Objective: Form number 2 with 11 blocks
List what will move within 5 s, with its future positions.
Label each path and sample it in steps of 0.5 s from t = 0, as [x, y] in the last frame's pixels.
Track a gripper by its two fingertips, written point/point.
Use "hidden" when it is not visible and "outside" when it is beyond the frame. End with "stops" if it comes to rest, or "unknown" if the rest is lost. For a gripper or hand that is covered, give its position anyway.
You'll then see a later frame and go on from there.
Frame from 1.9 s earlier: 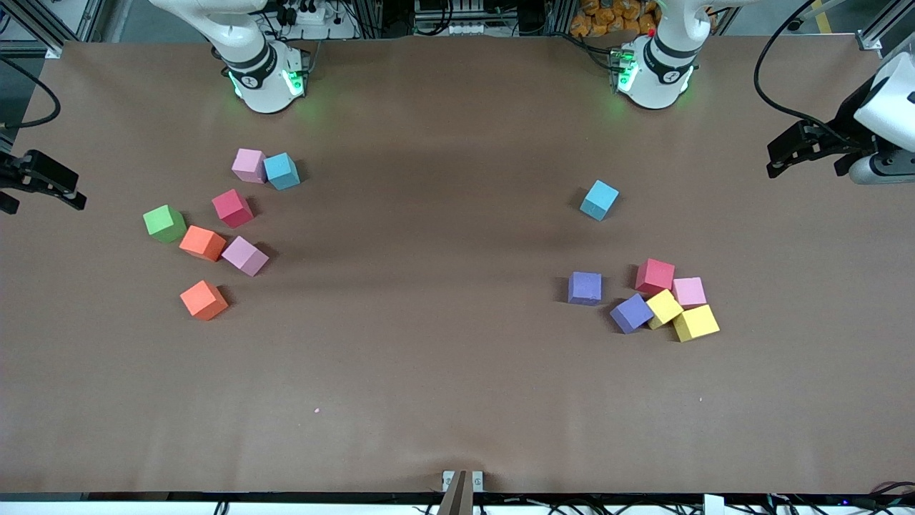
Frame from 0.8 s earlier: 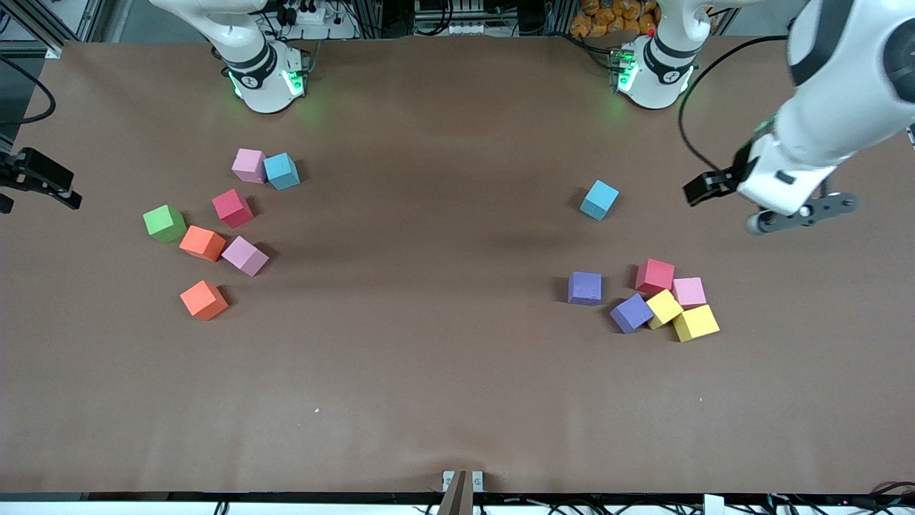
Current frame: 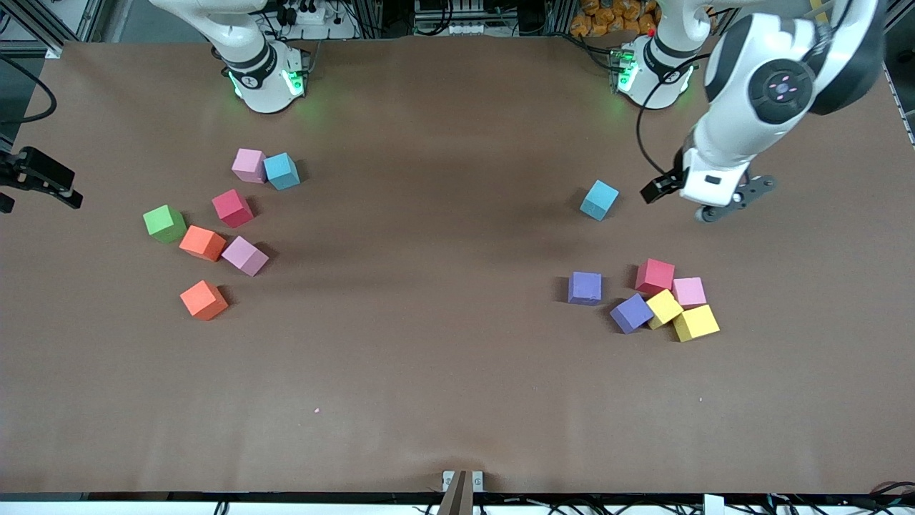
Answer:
light blue cube: [599, 200] [599, 200] [599, 200] [599, 200] [599, 200] [597, 201] [582, 201] [529, 200] [500, 199] hidden hidden
robot's left gripper: [651, 199]/[691, 177] [610, 201]/[642, 176] [598, 207]/[626, 181] [593, 212]/[619, 187] [590, 211]/[616, 186] [586, 214]/[611, 190] [586, 214]/[602, 198] [524, 204]/[544, 193] [475, 186]/[496, 181] [450, 159]/[472, 157] [447, 156]/[468, 156]
robot's right gripper: [16, 208]/[79, 204] [21, 208]/[85, 204] [20, 208]/[83, 204] [21, 208]/[84, 203] [73, 224]/[132, 216] [145, 274]/[195, 263] [188, 281]/[227, 261] [207, 273]/[240, 249] [223, 273]/[254, 249] [230, 274]/[258, 249] [211, 275]/[237, 247]

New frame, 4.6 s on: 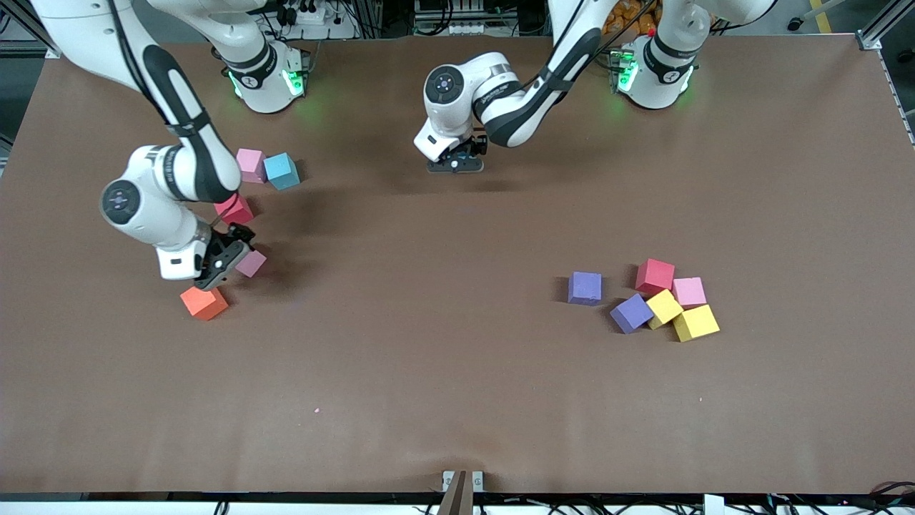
pink cube: [244, 259] [244, 259] [243, 259] [243, 259] [245, 259] [246, 258] [261, 257] [273, 257] hidden [396, 183] [410, 167]
robot's left gripper: [448, 157]/[470, 156] [447, 156]/[468, 156] [445, 153]/[469, 151] [432, 154]/[467, 148] [471, 191]/[507, 176] [539, 248]/[577, 231] [571, 273]/[613, 268] [567, 285]/[608, 285] stops
robot's right gripper: [223, 276]/[251, 249] [213, 275]/[237, 245] [219, 272]/[239, 241] [230, 268]/[249, 237] [240, 276]/[259, 246] [246, 271]/[259, 252] [253, 276]/[263, 256] [286, 268]/[294, 246] [358, 235]/[362, 212] [412, 189]/[416, 169] [415, 181]/[418, 162]

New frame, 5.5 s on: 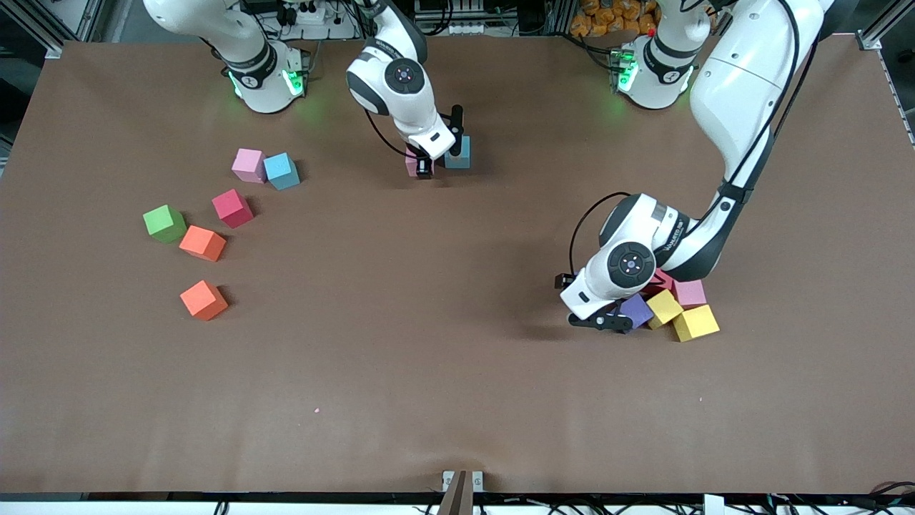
purple cube: hidden hidden hidden [586, 270] [569, 246] [556, 225] [547, 209] [537, 200] [520, 192] [499, 174] [491, 162]
robot's left gripper: [566, 287]/[605, 289] [574, 289]/[603, 290] [585, 292]/[611, 292] [579, 275]/[603, 267] [558, 251]/[576, 236] [544, 229]/[558, 210] [541, 221]/[554, 200] [533, 211]/[542, 189] [517, 203]/[522, 182] [498, 184]/[500, 164] [490, 171]/[492, 151]
robot's right gripper: [427, 175]/[429, 156] [431, 173]/[433, 154] [438, 164]/[439, 146] [435, 169]/[437, 151] [438, 170]/[439, 152] [439, 175]/[440, 146] [439, 173]/[440, 142] [436, 163]/[437, 131] [409, 171]/[414, 138] [332, 213]/[347, 177] [249, 252]/[278, 219]

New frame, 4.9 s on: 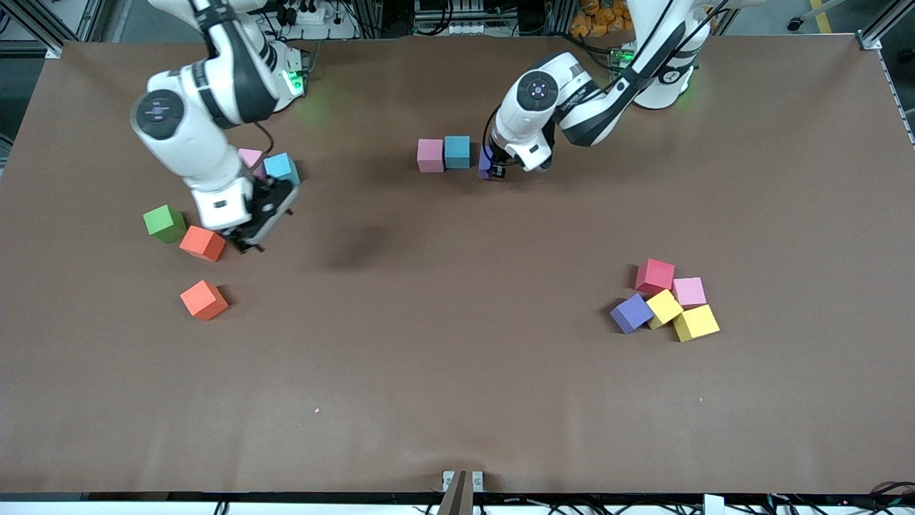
orange cube: [204, 300] [204, 300] [204, 300] [205, 300] [208, 300] [209, 300] [210, 299] [212, 300] [215, 300] [239, 297] [267, 288]
robot's left gripper: [491, 172]/[493, 152] [487, 167]/[487, 147] [486, 162]/[486, 142] [483, 156]/[483, 136] [484, 159]/[484, 139] [484, 160]/[483, 140] [483, 161]/[483, 141] [482, 162]/[482, 141] [486, 171]/[485, 139] [483, 164]/[483, 132] [482, 158]/[483, 126]
robot's right gripper: [260, 248]/[287, 214] [202, 278]/[235, 248] [191, 319]/[222, 291] [187, 319]/[217, 291] [193, 308]/[221, 282] [191, 310]/[220, 284] [199, 311]/[225, 288] [204, 311]/[222, 294] [207, 309]/[223, 292] [231, 303]/[248, 286] [269, 294]/[289, 280]

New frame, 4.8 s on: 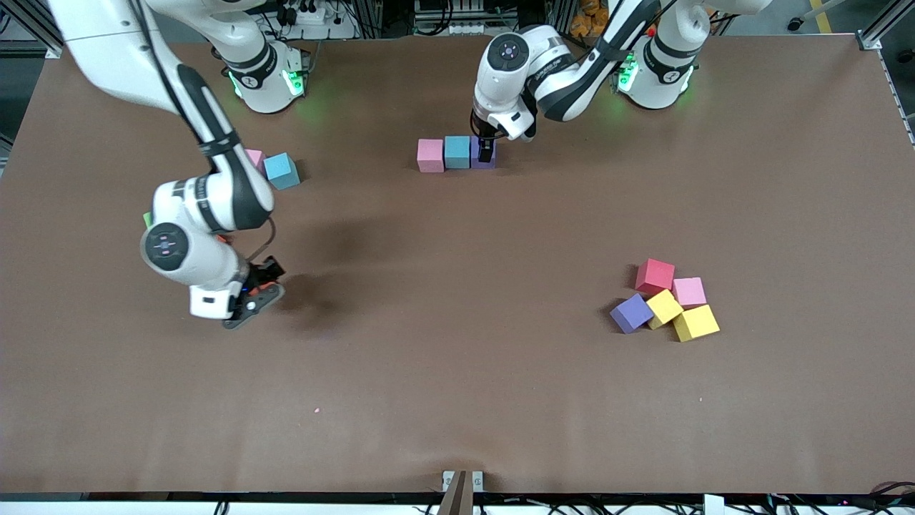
orange cube: [259, 290] [284, 284] [336, 265] [395, 232] [454, 198] [476, 181] stops
robot's left gripper: [481, 157]/[482, 125] [494, 178]/[496, 144] [545, 244]/[554, 207] [566, 276]/[587, 244] [581, 301]/[616, 281] [590, 300]/[633, 303] [618, 296]/[657, 319] [623, 290]/[653, 319] [626, 293]/[655, 322] stops
robot's right gripper: [256, 297]/[276, 283] [276, 292]/[296, 279] [330, 270]/[351, 261] [400, 230]/[422, 226] [449, 203]/[471, 200] [466, 185]/[486, 183] [476, 186]/[496, 184] [475, 186]/[495, 184] stops

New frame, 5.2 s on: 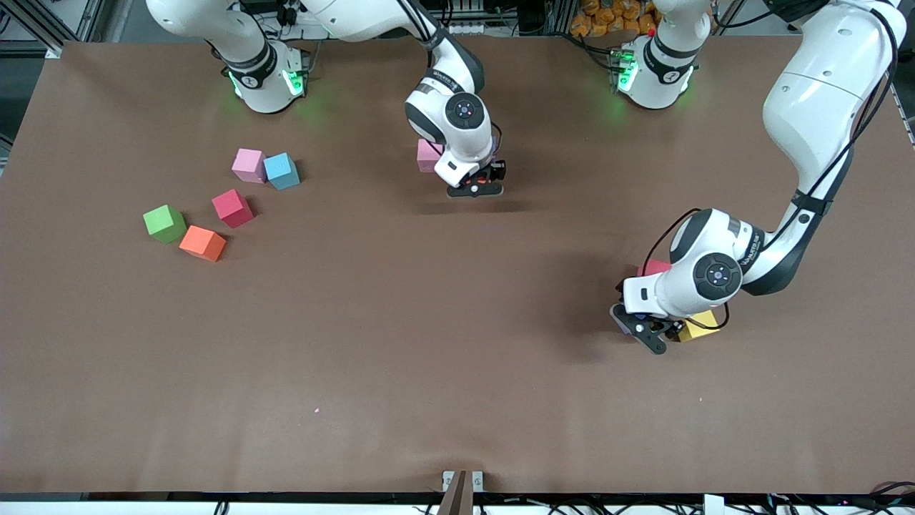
robot's left gripper: [624, 299]/[653, 326] [620, 299]/[649, 326] [622, 303]/[646, 325] [625, 307]/[643, 324] [620, 311]/[639, 326] [584, 305]/[605, 315] [575, 304]/[598, 313] [575, 306]/[598, 314] [554, 299]/[578, 303] [518, 261]/[540, 258] [497, 222]/[519, 218]
robot's right gripper: [468, 184]/[488, 183] [468, 185]/[488, 184] [469, 185]/[489, 184] [470, 186]/[490, 184] [471, 185]/[491, 184] [470, 185]/[490, 184] [464, 184]/[497, 182] [463, 173]/[499, 171] [420, 184]/[459, 183] [331, 224]/[373, 219] [237, 251]/[278, 239]

